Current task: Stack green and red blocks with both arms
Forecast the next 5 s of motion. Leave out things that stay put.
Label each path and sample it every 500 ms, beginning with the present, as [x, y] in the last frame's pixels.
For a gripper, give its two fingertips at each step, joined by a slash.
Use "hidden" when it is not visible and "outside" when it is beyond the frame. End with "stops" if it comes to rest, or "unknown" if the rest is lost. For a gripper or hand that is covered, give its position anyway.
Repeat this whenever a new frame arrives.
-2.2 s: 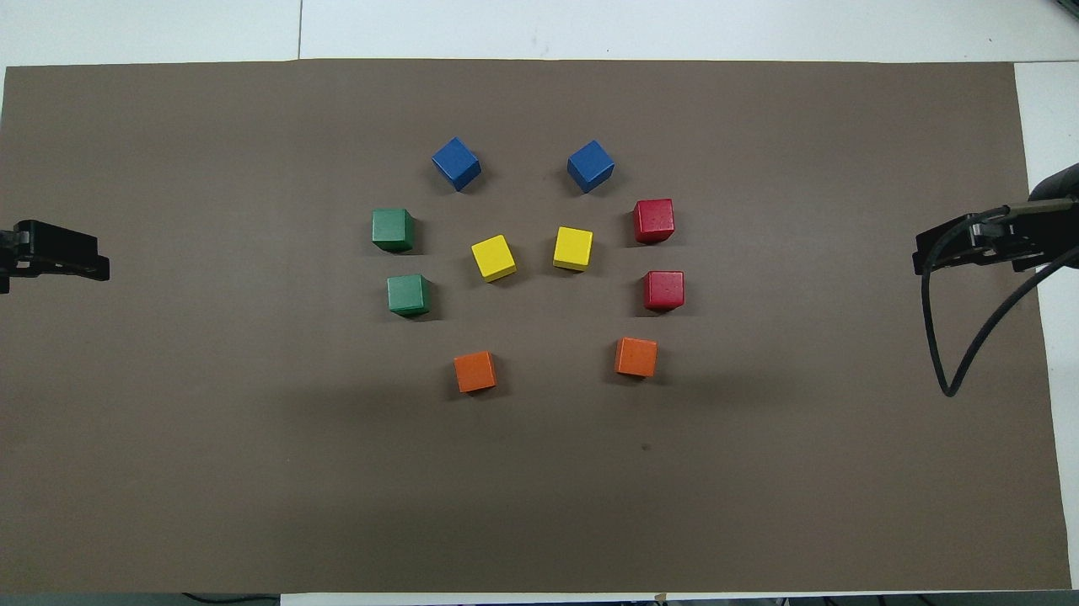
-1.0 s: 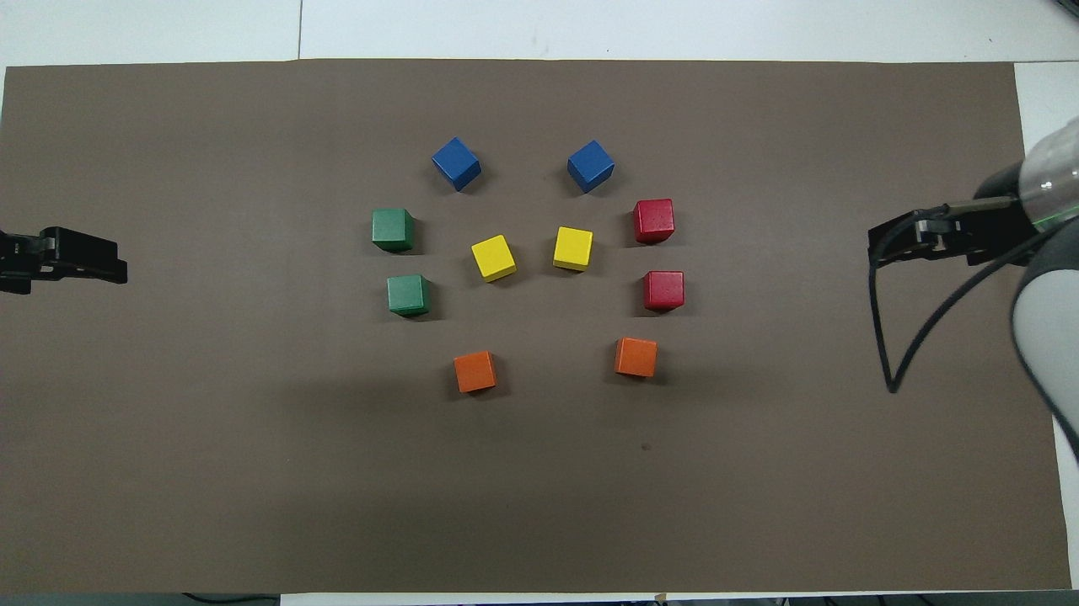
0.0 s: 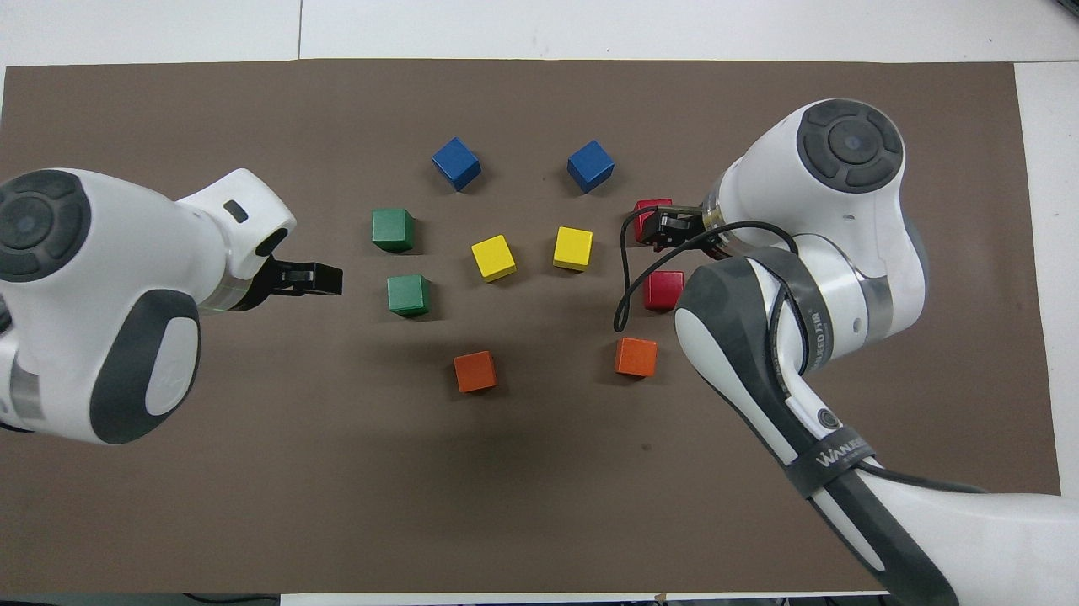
green block: [406, 295] [406, 295] [406, 295] [406, 295] [406, 295] [406, 295] [341, 293] [166, 296] [149, 326] [157, 335] [157, 342]
red block: [664, 290] [664, 290] [664, 290] [664, 290] [712, 265] [792, 235] [851, 238] [845, 253] stops
robot's left gripper: [327, 283]/[254, 282] [386, 279]/[321, 278] [425, 285]/[364, 284] [440, 297]/[382, 296] [444, 292]/[387, 291] [436, 293]/[399, 292] [385, 277]/[350, 277] [165, 295]/[125, 295] [167, 325]/[131, 323] [177, 337]/[142, 335] [174, 341]/[140, 339]
robot's right gripper: [729, 254]/[661, 243] [718, 281]/[654, 268] [709, 286]/[649, 274] [688, 285]/[635, 275] [682, 282]/[648, 276] [846, 213]/[807, 218] [867, 230]/[832, 236] [866, 243]/[831, 248] stops

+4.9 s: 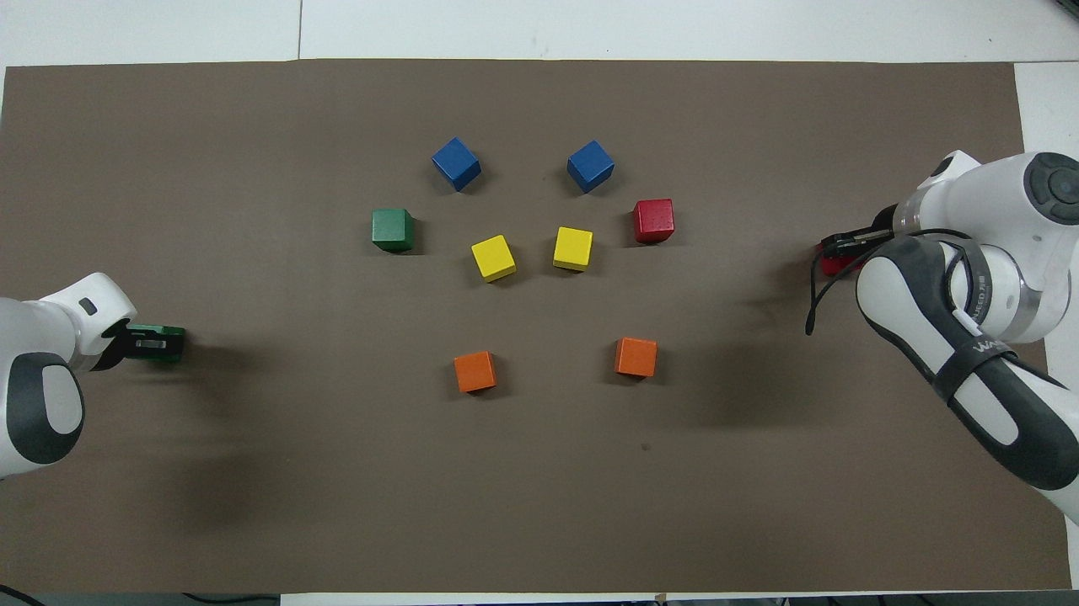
green block: [393, 229] [393, 229] [393, 229] [393, 229] [393, 229] [393, 229] [391, 230] [380, 229] [292, 234] [169, 263] [127, 307]
red block: [654, 219] [654, 219] [654, 219] [654, 219] [654, 219] [654, 219] [654, 219] [654, 221] [691, 215] [784, 209] [878, 220]
robot's left gripper: [175, 340]/[140, 339] [180, 343]/[129, 338] [168, 259]/[99, 252] [343, 216]/[276, 212] [403, 219]/[342, 214] [413, 225]/[356, 222] [414, 225]/[359, 222] [404, 226]/[371, 224] [322, 215]/[284, 215] [143, 266]/[99, 263] [130, 314]/[91, 314]
robot's right gripper: [861, 246]/[828, 250] [887, 243]/[828, 251] [888, 197]/[812, 200] [752, 193]/[682, 190] [724, 193]/[659, 191] [703, 201]/[642, 204] [688, 205]/[628, 209] [676, 212]/[619, 216] [684, 223]/[651, 225] [850, 207]/[806, 211] [934, 215]/[891, 220]

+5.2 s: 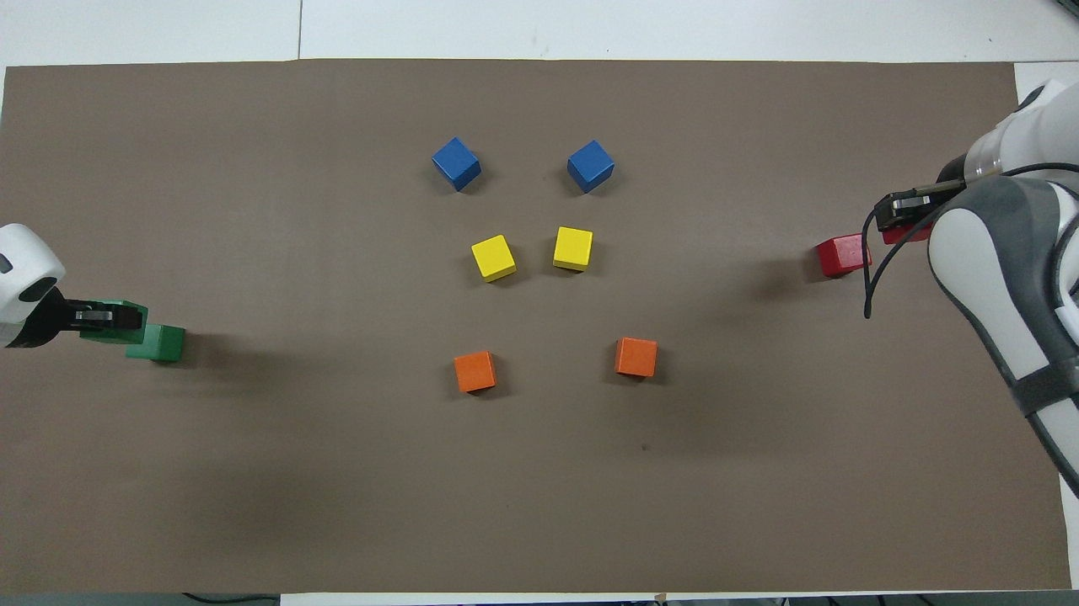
green block: [115, 322] [121, 325] [128, 329] [130, 333] stops
red block: [907, 224] [893, 229] [880, 234] [873, 238] [869, 241] stops
robot's left gripper: [132, 318]/[93, 318] [144, 323]/[106, 323] [143, 325]/[105, 327] [143, 329]/[106, 330] [143, 335]/[107, 336] [147, 333]/[111, 334] [154, 337]/[97, 332] [137, 326]/[72, 319] [88, 294]/[16, 285] [93, 262]/[14, 265] [118, 260]/[39, 265]
robot's right gripper: [924, 218]/[883, 223] [900, 224]/[862, 228] [891, 228]/[854, 237] [890, 239]/[854, 248] [888, 241]/[853, 250] [880, 241]/[845, 250] [880, 240]/[844, 249] [874, 242]/[839, 251] [873, 243]/[838, 251] [873, 243]/[838, 251] [889, 240]/[829, 254]

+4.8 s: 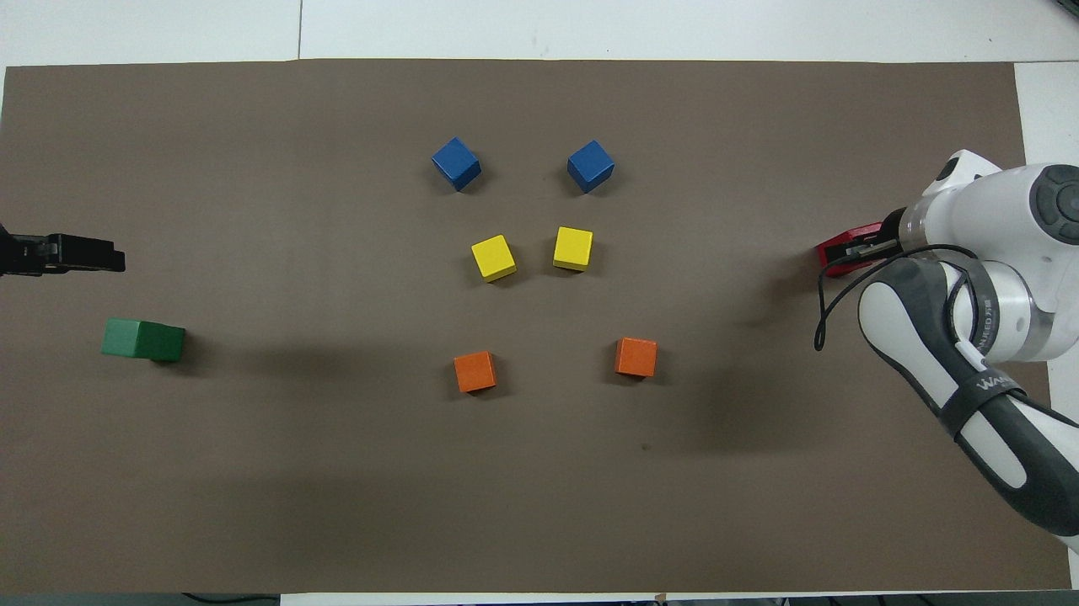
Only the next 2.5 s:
robot's right gripper: [881, 242]/[833, 253] [892, 237]/[832, 252] [951, 222]/[875, 234] [1010, 269]/[914, 279] [1004, 261]/[912, 269] [1029, 261]/[935, 265]

